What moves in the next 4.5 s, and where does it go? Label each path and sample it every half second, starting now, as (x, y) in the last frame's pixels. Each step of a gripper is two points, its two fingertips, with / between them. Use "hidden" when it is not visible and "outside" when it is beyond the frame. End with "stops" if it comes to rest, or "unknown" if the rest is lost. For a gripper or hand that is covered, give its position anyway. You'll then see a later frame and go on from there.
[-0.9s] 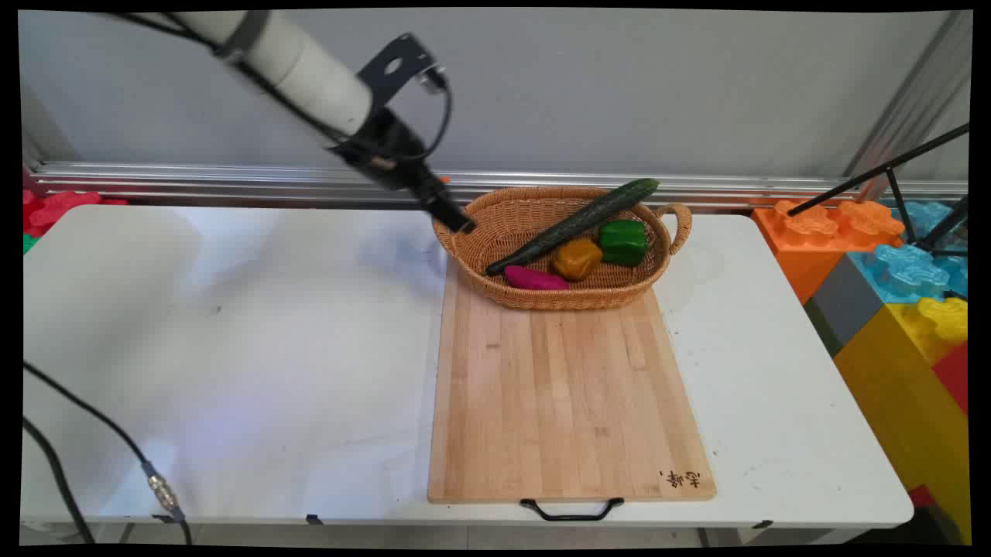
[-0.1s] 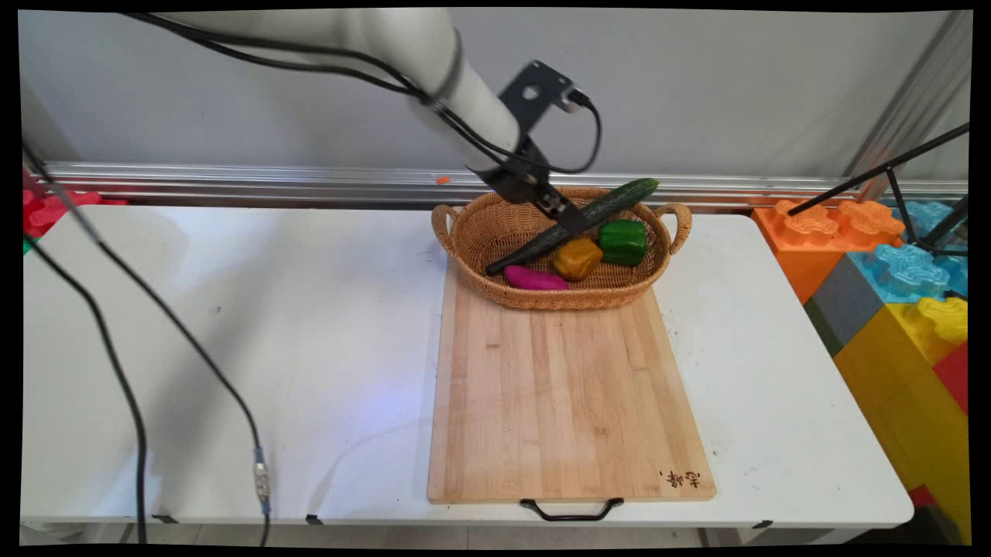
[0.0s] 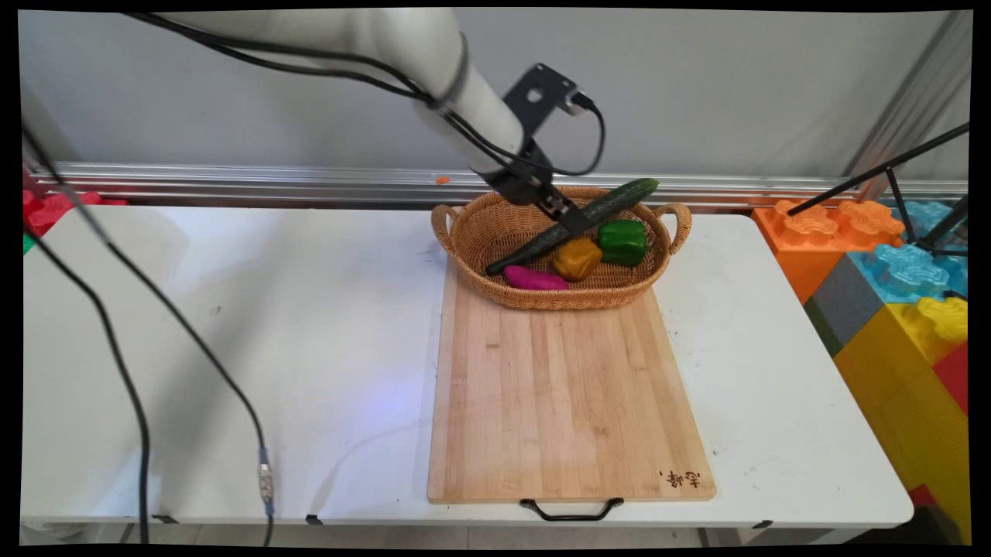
yellow bell pepper: (576, 258) (576, 259) (574, 259) (574, 249) (574, 239) (583, 213) (611, 205) (632, 245) (619, 289) (607, 334)
black robot gripper: (584, 231)/(556, 227) (596, 252)/(566, 246) (600, 261)/(568, 254) (598, 250)/(569, 245) (596, 238)/(570, 237) (605, 209)/(580, 211) (636, 200)/(609, 201) (655, 243)/(627, 239) (638, 294)/(613, 285) (620, 344)/(599, 330)

